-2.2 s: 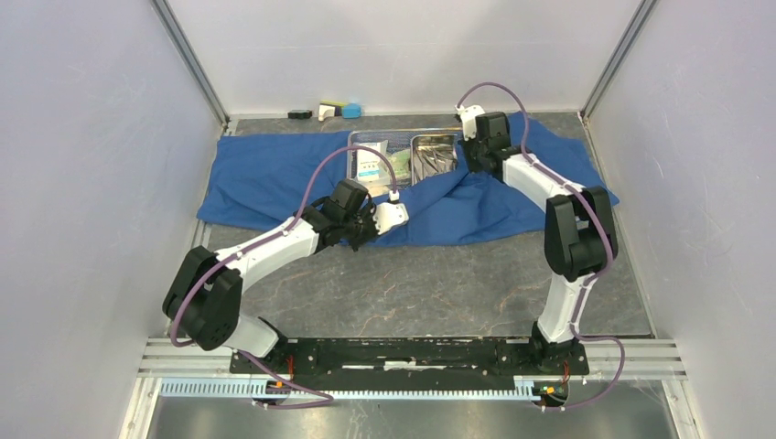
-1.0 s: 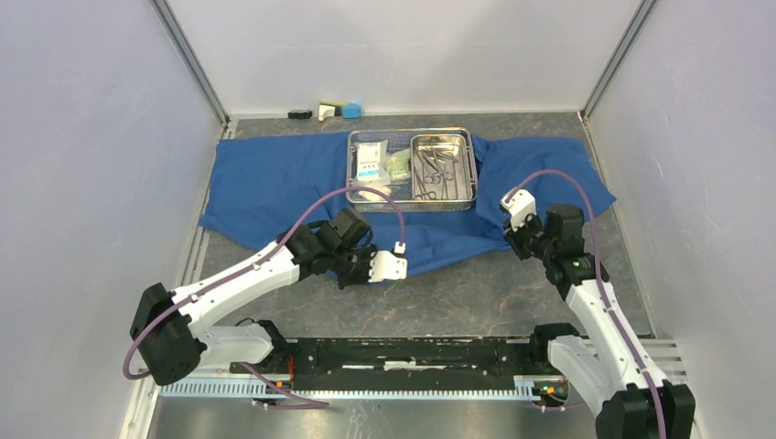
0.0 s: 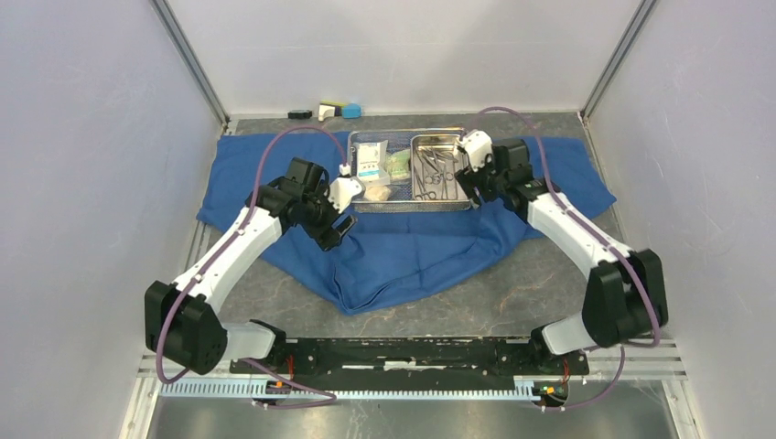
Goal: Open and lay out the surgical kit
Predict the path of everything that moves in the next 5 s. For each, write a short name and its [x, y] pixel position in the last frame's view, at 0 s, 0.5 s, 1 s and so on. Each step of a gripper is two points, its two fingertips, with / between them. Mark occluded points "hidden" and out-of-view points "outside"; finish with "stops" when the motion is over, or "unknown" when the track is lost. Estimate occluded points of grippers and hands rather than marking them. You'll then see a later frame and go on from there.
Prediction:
robot's left gripper: [324, 221]/[341, 242] [315, 213]/[337, 231] [300, 213]/[327, 222] [298, 210]/[325, 214] [306, 212]/[312, 213] [297, 209]/[297, 209] [280, 216]/[280, 216] [282, 239]/[282, 239] stops
robot's right gripper: [469, 192]/[491, 175] [479, 205]/[496, 189] [511, 200]/[511, 200] [535, 220]/[535, 220] [534, 220]/[534, 220] [531, 222]/[531, 222] [530, 226]/[532, 225] [512, 226]/[524, 217] [488, 215]/[503, 202] [489, 211]/[502, 199] [497, 202]/[501, 199]

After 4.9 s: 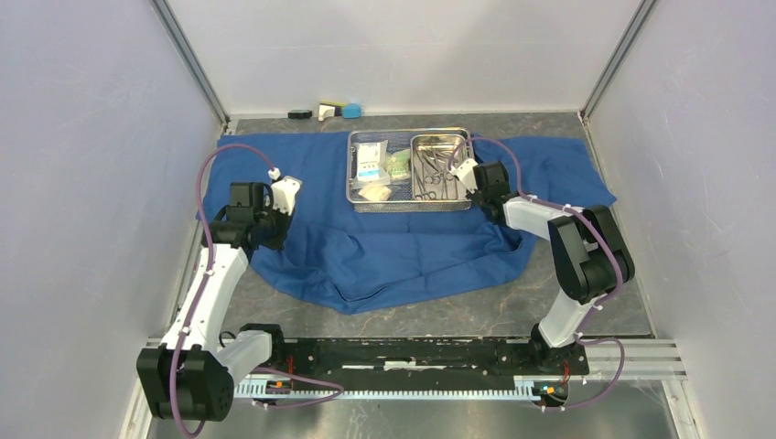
blue surgical drape: [395, 211] [396, 211] [400, 212] [404, 217] [406, 228] [408, 236] [410, 238] [413, 240] stops
robot's left gripper: [285, 236]/[285, 236] [279, 230]/[279, 230] [234, 219]/[234, 219] [212, 246]/[212, 246] [204, 267]/[204, 267] [196, 284]/[196, 284] [198, 296]/[198, 296] [188, 288]/[188, 288] [182, 297]/[204, 312] [200, 233]/[237, 257] [269, 170]/[298, 173]
robot's right gripper: [496, 203]/[501, 199] [511, 195]/[511, 195] [581, 196]/[581, 196] [606, 224]/[606, 224] [629, 244]/[629, 244] [648, 252]/[648, 252] [634, 268]/[634, 268] [628, 270]/[631, 268] [589, 273]/[621, 250] [552, 224]/[584, 196] [504, 177]/[533, 161]

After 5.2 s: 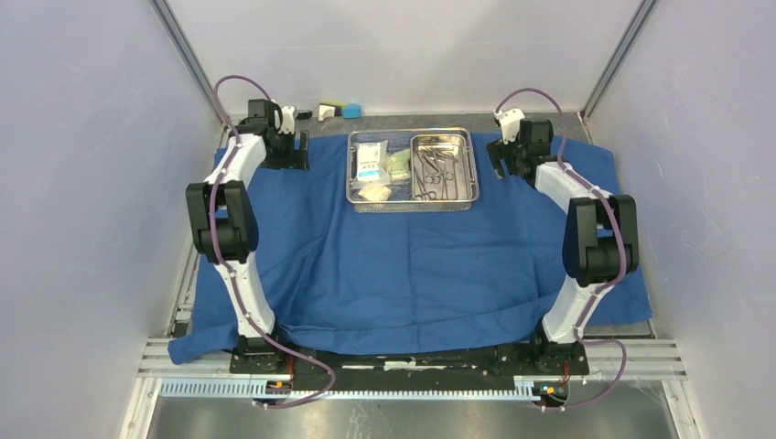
blue surgical drape: [413, 245] [413, 245] [413, 245] [413, 245] [413, 245] [413, 243] [413, 239] [413, 233] [413, 226] [413, 221] [413, 217]
metal tray with surgical instruments and supplies: [412, 170] [412, 170] [412, 170] [412, 170] [412, 170] [412, 170] [412, 166] [412, 161] [411, 155] [411, 151] [411, 148]
robot's left gripper: [281, 167]/[307, 168] [296, 170]/[320, 171] [312, 185]/[333, 186] [325, 187]/[341, 188] [336, 192]/[338, 193] [338, 191]/[338, 191] [337, 190]/[337, 190] [338, 178]/[338, 178] [338, 173]/[338, 173] [338, 169]/[338, 169] [338, 167]/[338, 167]
robot's right gripper: [501, 166]/[528, 155] [496, 169]/[522, 160] [487, 171]/[511, 163] [481, 171]/[501, 165] [486, 170]/[496, 167] [492, 165]/[492, 165] [493, 163]/[493, 163] [494, 155]/[494, 155] [492, 149]/[492, 149] stops

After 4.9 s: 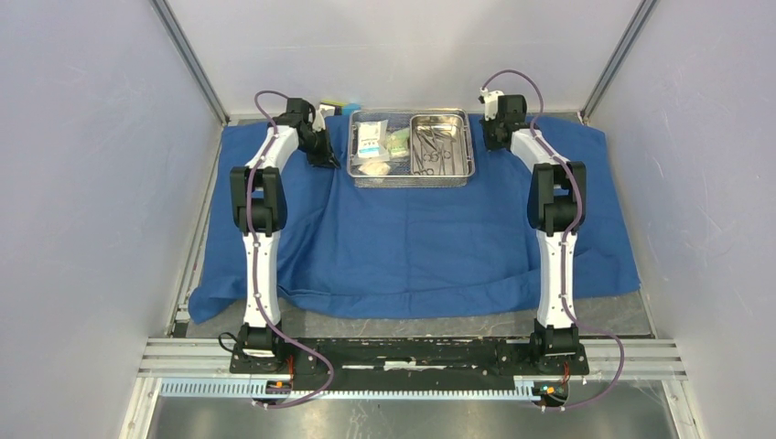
robot's left gripper: [338, 167]/[338, 167] [338, 166]/[338, 166] [338, 167]/[338, 167] [338, 167]/[338, 167] [339, 167]/[339, 167] [318, 165]/[332, 159] [284, 159]/[304, 152] [258, 168]/[278, 161] [248, 169]/[268, 160] [245, 182]/[269, 182] [244, 228]/[265, 234]
robot's right gripper: [491, 144]/[491, 144] [491, 142]/[491, 142] [491, 142]/[491, 142] [491, 142]/[491, 142] [491, 140]/[491, 140] [502, 146]/[520, 140] [521, 141]/[544, 137] [531, 150]/[555, 147] [531, 156]/[555, 153] [531, 169]/[556, 161] [540, 229]/[563, 217]

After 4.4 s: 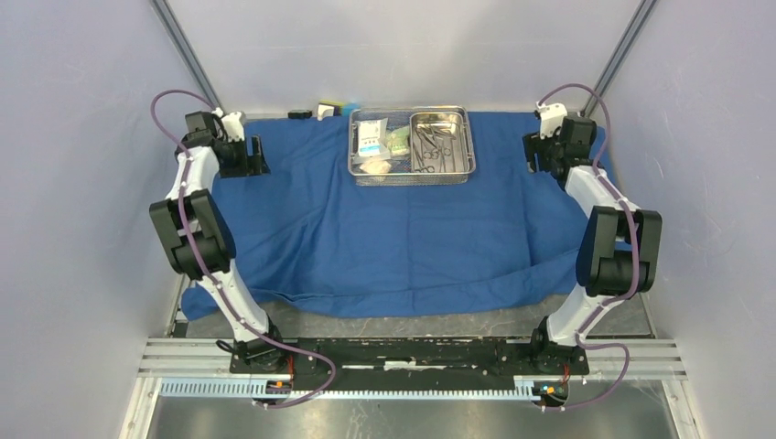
robot's left gripper: [245, 175]/[269, 173] [246, 227]/[267, 234] [228, 228]/[251, 236] [215, 227]/[238, 235] [245, 195]/[269, 203] [287, 178]/[309, 187] [287, 203]/[309, 212] [287, 201]/[309, 213] [290, 212]/[311, 225] [316, 243]/[326, 267] [351, 290]/[346, 320]
robot's right gripper: [531, 160]/[557, 153] [536, 228]/[559, 216] [556, 235]/[579, 223] [562, 255]/[585, 242] [546, 214]/[572, 202] [520, 146]/[548, 146] [517, 145]/[544, 146] [519, 141]/[547, 141] [547, 164]/[579, 162] [543, 223]/[570, 202] [554, 264]/[566, 233]

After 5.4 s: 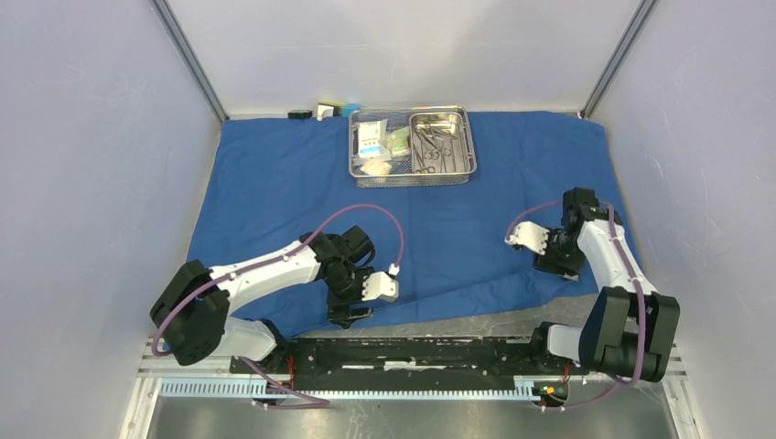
robot's left gripper: [350, 301]/[348, 326] [344, 314]/[344, 321] [338, 323]/[335, 336] [361, 294]/[355, 322] [352, 237]/[362, 262] [352, 236]/[363, 260] [351, 240]/[362, 264] [354, 240]/[362, 265] [346, 237]/[356, 262] [282, 227]/[307, 243] [249, 278]/[275, 292]
robot's right gripper: [564, 278]/[568, 258] [584, 298]/[585, 298] [597, 318]/[603, 295] [582, 285]/[593, 249] [566, 295]/[581, 263] [585, 312]/[598, 287] [609, 310]/[625, 293] [621, 323]/[646, 307] [615, 329]/[643, 311] [577, 265]/[605, 244] [546, 258]/[567, 234]

